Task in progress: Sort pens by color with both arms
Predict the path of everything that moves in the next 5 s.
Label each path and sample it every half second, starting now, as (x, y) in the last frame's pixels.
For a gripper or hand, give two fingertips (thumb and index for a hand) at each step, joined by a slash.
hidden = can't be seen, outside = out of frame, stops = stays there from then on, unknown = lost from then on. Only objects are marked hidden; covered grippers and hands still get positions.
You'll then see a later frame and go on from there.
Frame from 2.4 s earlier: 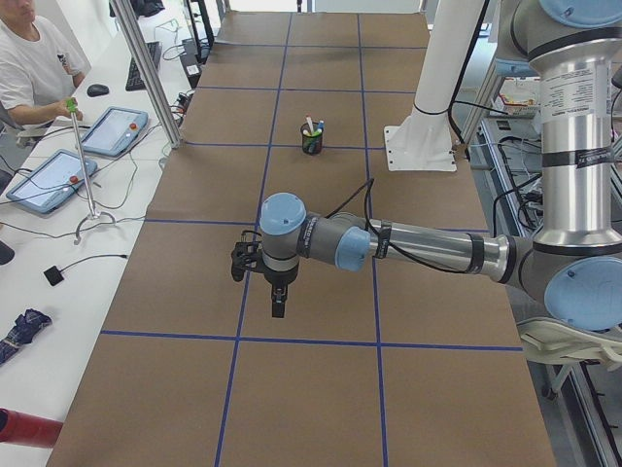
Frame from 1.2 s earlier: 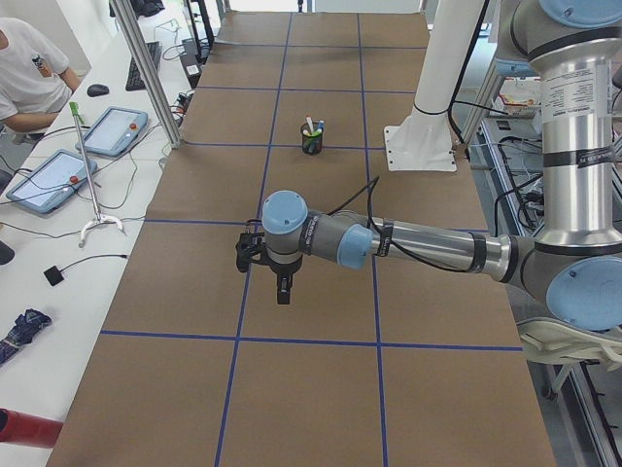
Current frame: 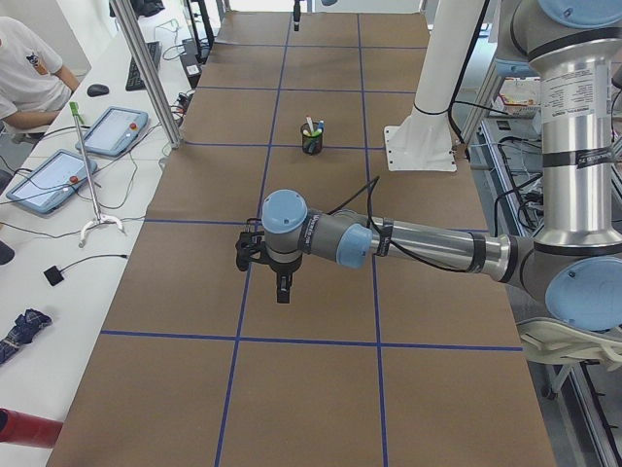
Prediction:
blue pen: (316, 135) (316, 135) (316, 135) (316, 135) (316, 135) (316, 135) (316, 135) (315, 132) (314, 124) (313, 116) (298, 104)
robot's right gripper: (294, 37)/(295, 34) (294, 67)/(298, 65) (312, 100)/(316, 97) (323, 118)/(327, 114) (321, 121)/(324, 117) (319, 123)/(322, 119) (319, 126)/(321, 122) (318, 127)/(321, 124) (319, 126)/(320, 125) (315, 110)/(316, 109) (305, 75)/(307, 75)

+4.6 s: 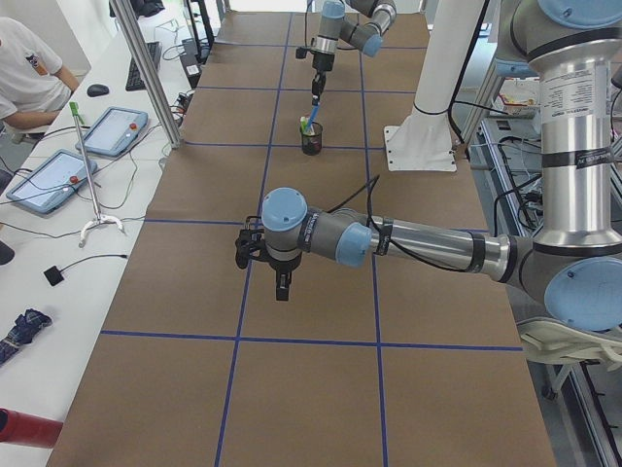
blue pen: (313, 115) (294, 102) (275, 88) (260, 83) (254, 96) (248, 109) (246, 120) (251, 126) stops
robot's left gripper: (283, 294)/(286, 263) (282, 293)/(286, 262) (281, 293)/(285, 261) (275, 288)/(281, 256) (275, 287)/(282, 256) (273, 285)/(280, 254) (270, 284)/(278, 253) (269, 283)/(276, 252) (263, 257)/(266, 227) (269, 192)/(265, 167) (303, 138)/(294, 120)
robot's right gripper: (313, 102)/(314, 102) (303, 70)/(304, 70) (285, 67)/(286, 67) (262, 73)/(263, 71) (247, 98)/(248, 97) (251, 112)/(252, 110) (257, 118)/(258, 116) (258, 119)/(259, 116) (262, 115)/(264, 104) (270, 89)/(271, 80) (272, 65)/(274, 59)

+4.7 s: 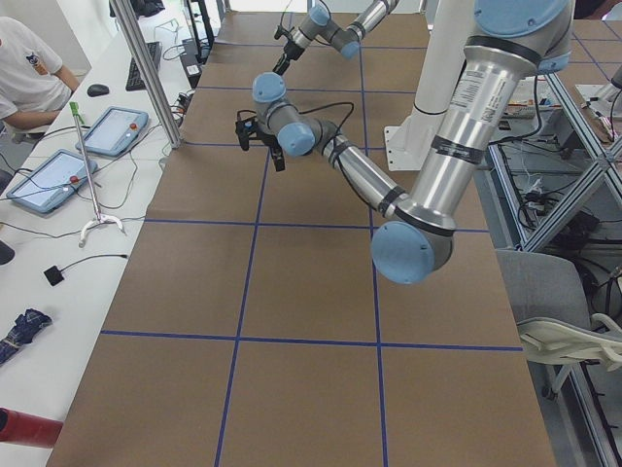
white marker with red cap: hidden (308, 135) (308, 135) (308, 135) (308, 135) (308, 135) (309, 135) (310, 134) (305, 126) (297, 114) (290, 102)
robot's left gripper: (284, 162)/(278, 140) (313, 129)/(302, 112) (313, 118)/(301, 106) (313, 117)/(303, 108) (318, 124)/(310, 116) (319, 126)/(311, 120) (318, 129)/(312, 124) (316, 128)/(314, 126) (316, 119)/(314, 117) (319, 103)/(318, 100) (303, 91)/(301, 88)
robot's right gripper: (272, 77)/(273, 69) (273, 57)/(275, 51) stops

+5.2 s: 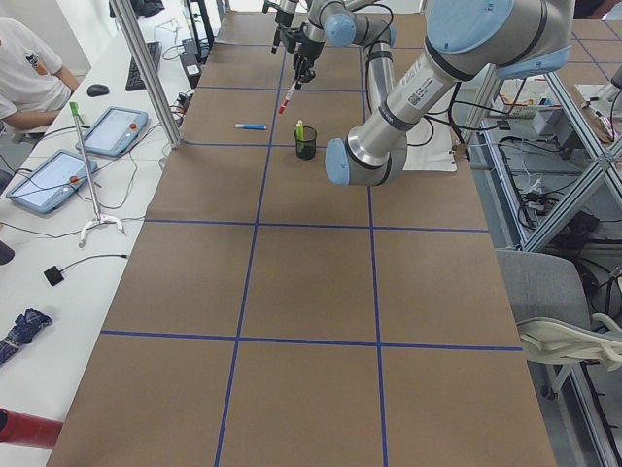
white marker with red cap: (288, 98) (254, 108) (233, 118) (233, 125) (239, 130) (245, 132) (246, 128) hidden hidden hidden hidden
hand on the right: outside outside (50, 72)/(55, 74) (11, 32)/(12, 24) (1, 21)/(1, 11) (1, 20)/(0, 10) (1, 20)/(0, 11) (2, 21)/(0, 12) (3, 22)/(0, 14) outside outside
robot's left gripper: (293, 89)/(291, 86) (254, 102)/(254, 99) (238, 122)/(237, 119) (241, 126)/(240, 123) (246, 126)/(245, 123) (249, 128)/(248, 115) (249, 125)/(250, 108) (244, 142)/(248, 122) (245, 174)/(250, 151) (246, 204)/(253, 180) (246, 217)/(255, 193)
robot's right gripper: (272, 53)/(274, 46) (272, 52)/(274, 46) (271, 52)/(273, 46) (271, 52)/(273, 46) (272, 52)/(273, 46) (271, 52)/(273, 46) (265, 57)/(268, 53) (258, 70)/(265, 67) (265, 88)/(273, 82) (281, 108)/(283, 99) (288, 119)/(280, 108)

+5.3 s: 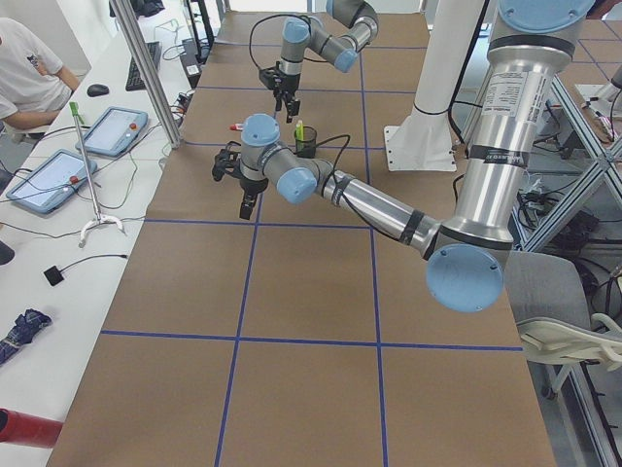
green highlighter: (301, 138) (301, 139) (301, 140) (299, 139) (296, 135) (291, 119) (275, 113) (254, 119) (233, 125) (234, 132) (239, 139)
robot's left gripper: (246, 217)/(255, 193) (252, 225)/(260, 200) stops
robot's right gripper: (288, 123)/(278, 112) (299, 131)/(287, 121) (302, 134)/(292, 126) (300, 133)/(295, 130) (295, 129)/(292, 126) (290, 108)/(288, 105) (270, 96)/(268, 94) (245, 103)/(245, 100) (234, 118)/(234, 115) (237, 128)/(237, 125) (241, 133)/(240, 122)

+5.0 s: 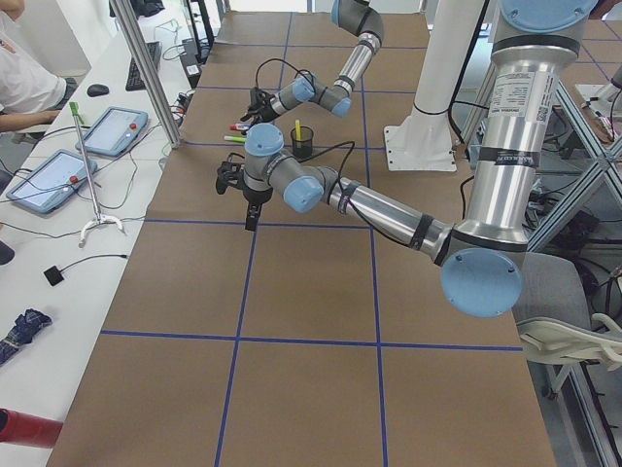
robot's left gripper: (251, 229)/(257, 203) (248, 205)/(250, 180) (266, 166)/(265, 146) (289, 139)/(285, 122) (304, 126)/(300, 112) (301, 124)/(298, 112) (298, 129)/(296, 118) (298, 129)/(297, 123) (299, 128)/(299, 125) (300, 125)/(299, 123) (301, 123)/(300, 120)
robot's right gripper: (241, 133)/(240, 122) (250, 119)/(246, 103) (258, 84)/(255, 72) (266, 54)/(267, 45) (273, 48)/(273, 39) stops

